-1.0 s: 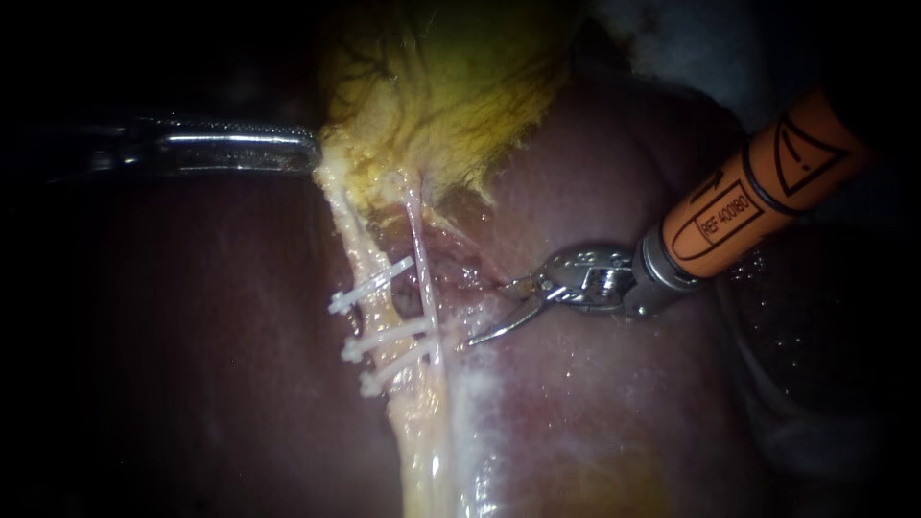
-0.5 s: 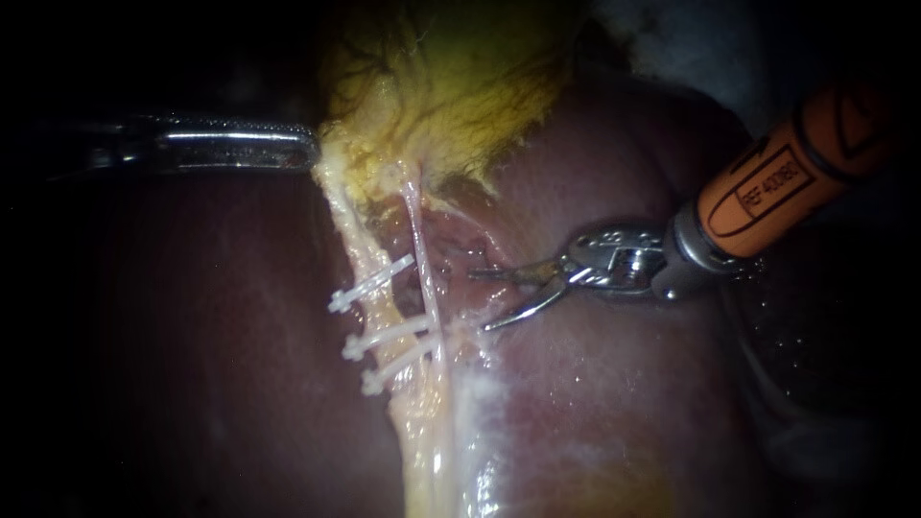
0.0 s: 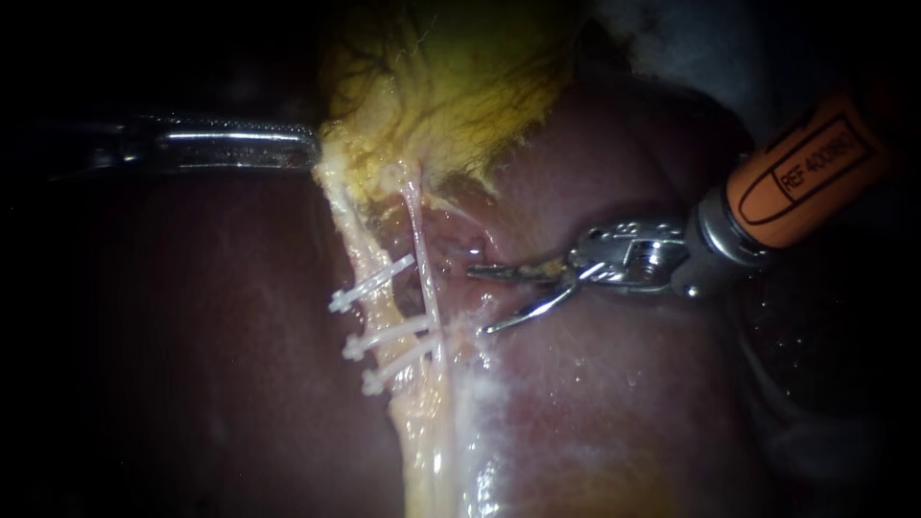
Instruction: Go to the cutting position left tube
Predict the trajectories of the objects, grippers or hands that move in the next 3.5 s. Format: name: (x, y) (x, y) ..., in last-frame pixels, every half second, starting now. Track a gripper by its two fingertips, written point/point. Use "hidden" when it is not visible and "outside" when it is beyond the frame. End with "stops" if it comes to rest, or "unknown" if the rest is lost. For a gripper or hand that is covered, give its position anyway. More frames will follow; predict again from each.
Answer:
right gripper: (466, 270)/(482, 331) (439, 280)/(454, 339) (412, 289)/(427, 347) (399, 289)/(409, 344) (379, 291)/(383, 341) (317, 301)/(340, 348) (292, 321)/(319, 367) (279, 322)/(315, 368)

